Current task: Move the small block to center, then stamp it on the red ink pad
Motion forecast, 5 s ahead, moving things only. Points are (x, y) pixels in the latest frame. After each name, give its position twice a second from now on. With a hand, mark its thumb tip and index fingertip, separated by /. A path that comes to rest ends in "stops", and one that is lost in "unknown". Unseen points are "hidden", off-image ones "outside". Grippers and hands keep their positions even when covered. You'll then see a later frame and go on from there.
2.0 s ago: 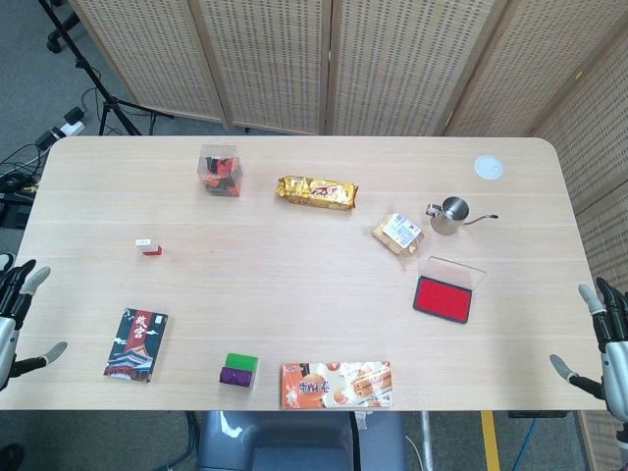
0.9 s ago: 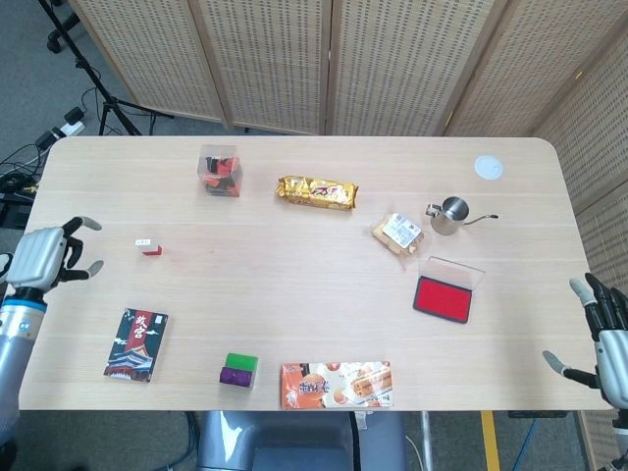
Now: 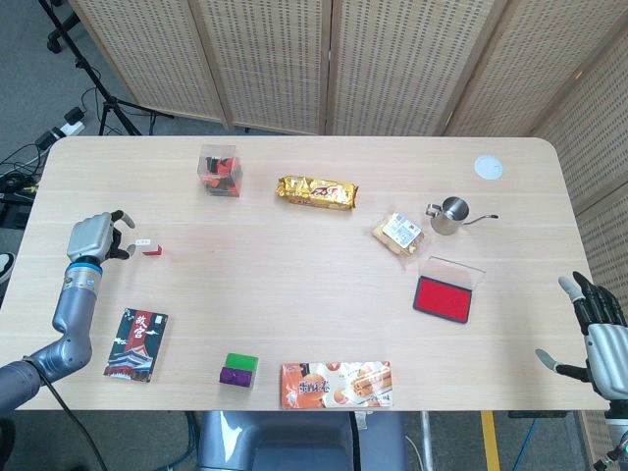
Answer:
small white and red stamp block: (148, 247) (148, 247) (148, 247) (156, 246) (182, 242) (250, 248) (290, 254) (302, 258) stops
left robot hand: (133, 246)/(133, 227) (141, 249)/(141, 233) (145, 246)/(144, 237) (151, 247)/(152, 238) (177, 243)/(178, 234) (245, 247)/(247, 238) (287, 253)/(290, 244) (298, 257)/(302, 248) (298, 264)/(304, 245) (293, 267)/(301, 230) (217, 252)/(218, 191)
right robot hand: (537, 350)/(560, 279) (536, 350)/(559, 279) (537, 349)/(559, 278) (537, 350)/(559, 278) (536, 351)/(558, 279) (541, 349)/(565, 278) (550, 344)/(577, 274) (551, 343)/(580, 272) stops

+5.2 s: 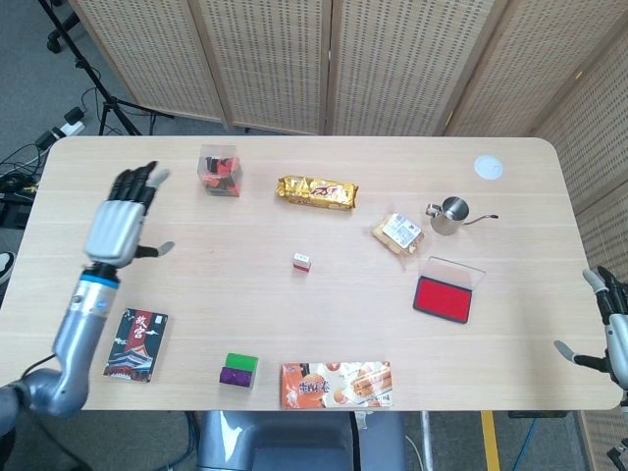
small white and red stamp block: (302, 262) (302, 262) (302, 262) (302, 262) (302, 262) (302, 262) (301, 261) (303, 258) (314, 252) (371, 260) (424, 278)
left robot hand: (173, 243)/(168, 172) (88, 269)/(63, 193) (74, 275)/(48, 197) (75, 275)/(51, 197) (76, 275)/(54, 197) (73, 273)/(51, 195) (73, 272)/(49, 193) (74, 272)/(52, 194) (79, 276)/(60, 198) (88, 283)/(75, 206) (95, 287)/(86, 212)
right robot hand: (555, 341)/(584, 271) (494, 314)/(499, 241) (411, 297)/(407, 236) (337, 285)/(330, 241) (316, 279)/(312, 249) (303, 270)/(302, 251) (302, 267)/(301, 253) (303, 264)/(301, 251) (314, 257)/(312, 245) (373, 263)/(370, 252) (426, 280)/(423, 270)

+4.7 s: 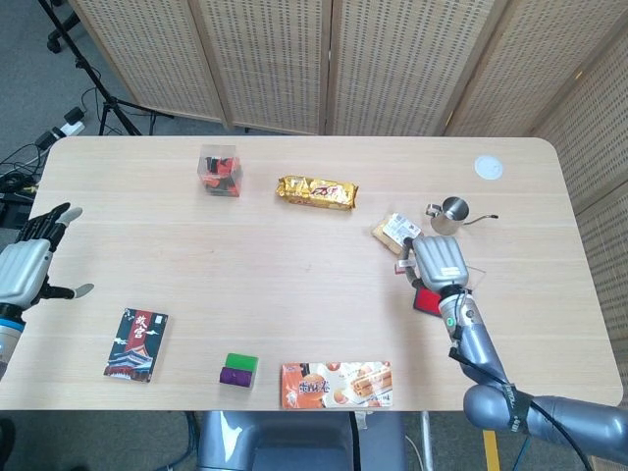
small white and red stamp block: (404, 267) (437, 285) (455, 296) (450, 294) (447, 295) (446, 296) (445, 296) (433, 291) (394, 274) (372, 279) (376, 281)
left robot hand: (92, 286)/(81, 210) (97, 289)/(88, 214) (100, 290)/(92, 216) (101, 290)/(92, 216) (101, 291)/(93, 217) (100, 291)/(92, 218) stops
right robot hand: (407, 269)/(403, 259) (439, 287)/(436, 277) (457, 298)/(455, 288) (453, 297)/(450, 287) (450, 298)/(447, 288) (447, 299)/(446, 288) (446, 300)/(445, 289) (436, 295)/(434, 284) (399, 277)/(396, 267) (375, 281)/(372, 271) (379, 283)/(377, 274)

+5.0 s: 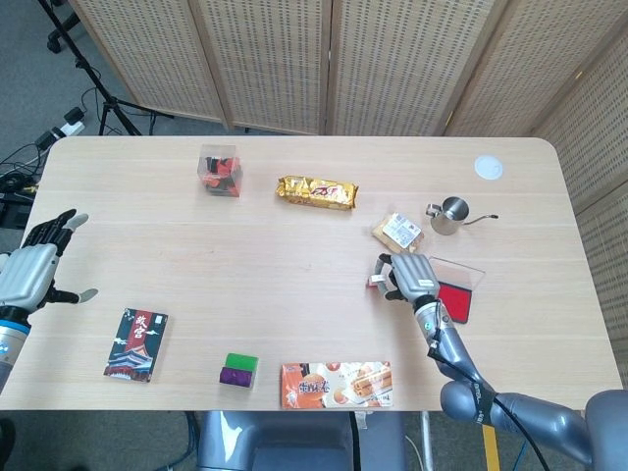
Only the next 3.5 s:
small white and red stamp block: (376, 281) (377, 285) (378, 287) (381, 288) (382, 291) (384, 293) (385, 298) (386, 300)
right robot hand: (379, 283)/(377, 274) (380, 287)/(378, 277) (381, 288)/(379, 279) (382, 287)/(379, 277) (383, 288)/(379, 277) (388, 288)/(382, 279) (397, 293)/(390, 284) (406, 289)/(401, 266)

